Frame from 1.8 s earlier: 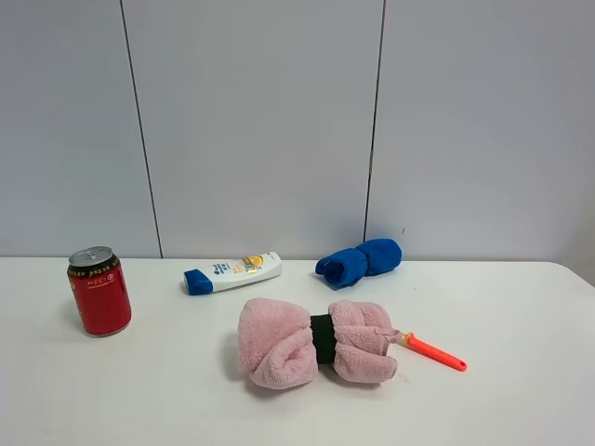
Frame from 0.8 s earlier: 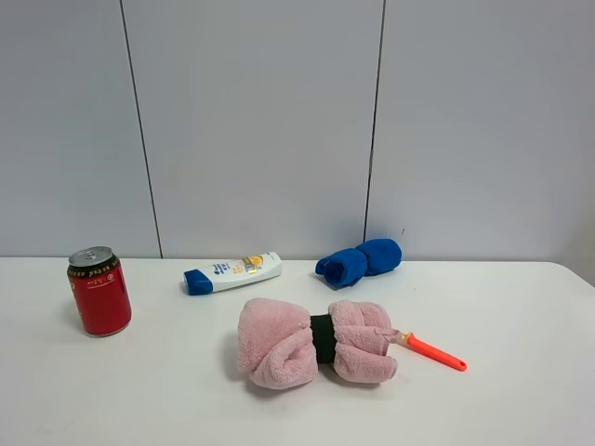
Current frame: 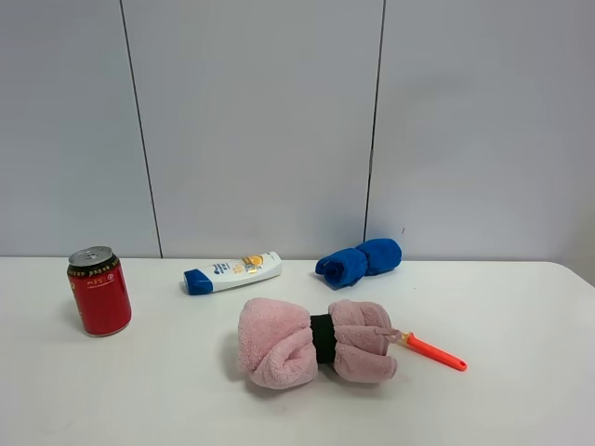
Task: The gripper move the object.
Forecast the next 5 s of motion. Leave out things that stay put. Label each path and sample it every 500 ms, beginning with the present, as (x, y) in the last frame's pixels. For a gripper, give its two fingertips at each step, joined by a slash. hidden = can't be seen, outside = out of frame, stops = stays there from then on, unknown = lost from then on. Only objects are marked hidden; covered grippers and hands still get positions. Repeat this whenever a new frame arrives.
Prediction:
black robot gripper: outside (572, 81)/(575, 84) (516, 152)/(520, 154) (463, 219)/(467, 219) (416, 275)/(419, 272) (409, 313)/(411, 309) (410, 328)/(413, 322) (403, 329)/(406, 321) (399, 344)/(400, 327) (397, 344)/(397, 325) (393, 346)/(393, 325)

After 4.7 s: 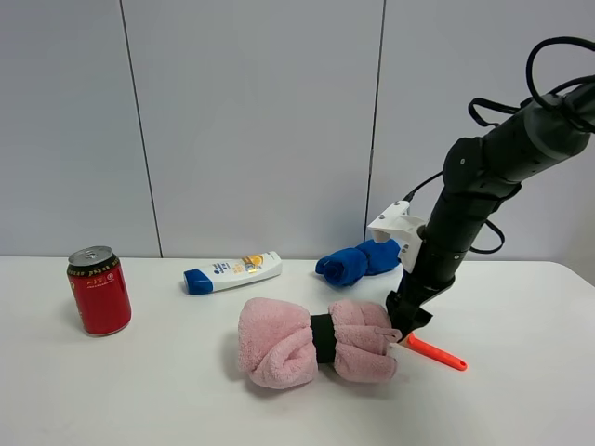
yellow spatula with orange handle: (407, 340) (407, 340) (408, 338) (411, 330) (416, 316) (417, 254) (319, 229) (194, 220) (166, 286) (155, 327) (154, 351)
black robot gripper: (396, 341)/(396, 321) (391, 347)/(393, 327) (393, 343)/(395, 326) (399, 333)/(400, 324) (402, 321)/(401, 310) (404, 258)/(405, 248) (310, 237)/(315, 227) (158, 204)/(185, 228) (122, 275)/(157, 292) (108, 325)/(146, 333) (110, 360)/(145, 359)

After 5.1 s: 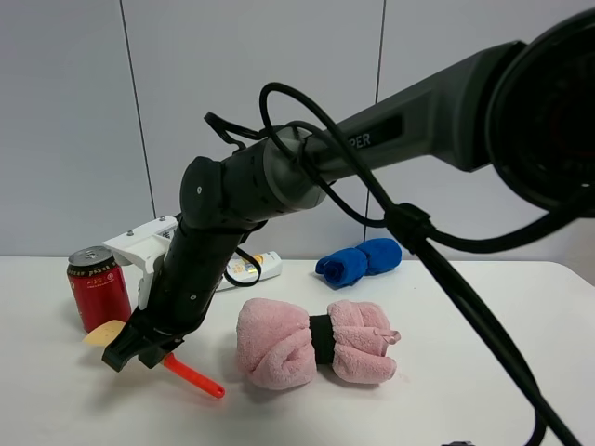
yellow spatula with orange handle: (153, 355) (143, 367) (139, 376) stops
black robot gripper: (111, 366)/(145, 363) (99, 385)/(135, 374) (95, 393)/(137, 378) (79, 351)/(138, 333) (53, 283)/(137, 255) (36, 240)/(136, 205) outside outside outside outside outside

